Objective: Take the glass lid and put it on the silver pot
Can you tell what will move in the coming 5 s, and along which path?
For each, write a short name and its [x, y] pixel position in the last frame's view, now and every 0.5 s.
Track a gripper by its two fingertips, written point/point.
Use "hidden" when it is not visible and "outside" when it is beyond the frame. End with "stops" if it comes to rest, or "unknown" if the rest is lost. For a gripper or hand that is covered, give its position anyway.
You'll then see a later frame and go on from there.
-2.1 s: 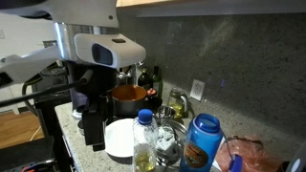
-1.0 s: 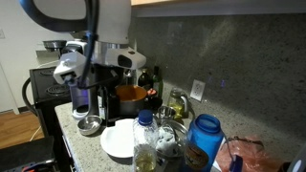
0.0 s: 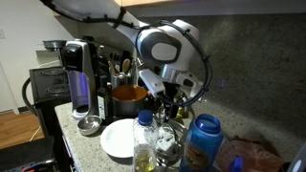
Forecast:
glass lid with metal rim: [167, 139] [167, 139] [167, 139] [167, 139] [167, 139] [167, 139] [167, 139] [167, 139] [167, 139] [166, 137] [167, 131]
gripper: [166, 122]/[157, 108] [177, 124]/[169, 111] [174, 122]/[167, 109] [175, 124]/[170, 111] [173, 128]/[174, 114] [167, 126]/[173, 115] [164, 127]/[173, 118] [164, 129]/[172, 122] [166, 129]/[168, 128] [166, 129]/[168, 127] [164, 121]/[165, 120]

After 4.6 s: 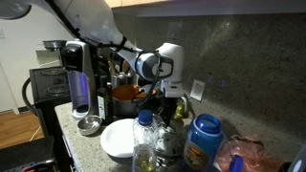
glass lid with metal rim: [166, 137] [167, 130] [168, 122] [166, 111] [160, 102] [155, 98] [147, 92] [139, 88] [133, 87] [132, 88] [131, 89]
gripper: [165, 128]/[167, 126] [164, 119]/[165, 118] [166, 112]/[167, 111] [165, 99]/[167, 98] [160, 92]/[161, 91] [155, 89]/[155, 88] [148, 84]/[147, 83] [138, 79]/[138, 78] [135, 79]/[135, 78] [131, 81]/[131, 80] [130, 82]/[130, 80]

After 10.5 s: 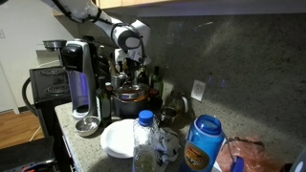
gripper: [128, 84]/[128, 83] [129, 84]/[129, 83] [129, 83]/[128, 81] [127, 82]/[127, 80] [130, 83]/[129, 81] [131, 82]/[131, 81] [133, 85]/[132, 79] [136, 89]/[136, 80] [136, 93]/[136, 83] stops

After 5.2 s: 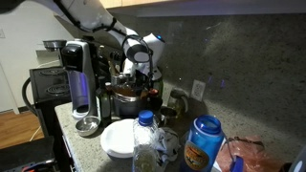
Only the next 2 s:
gripper: [135, 97]/[135, 87] [135, 102]/[136, 91] [141, 95]/[142, 87] [141, 91]/[141, 90] [134, 100]/[134, 100]

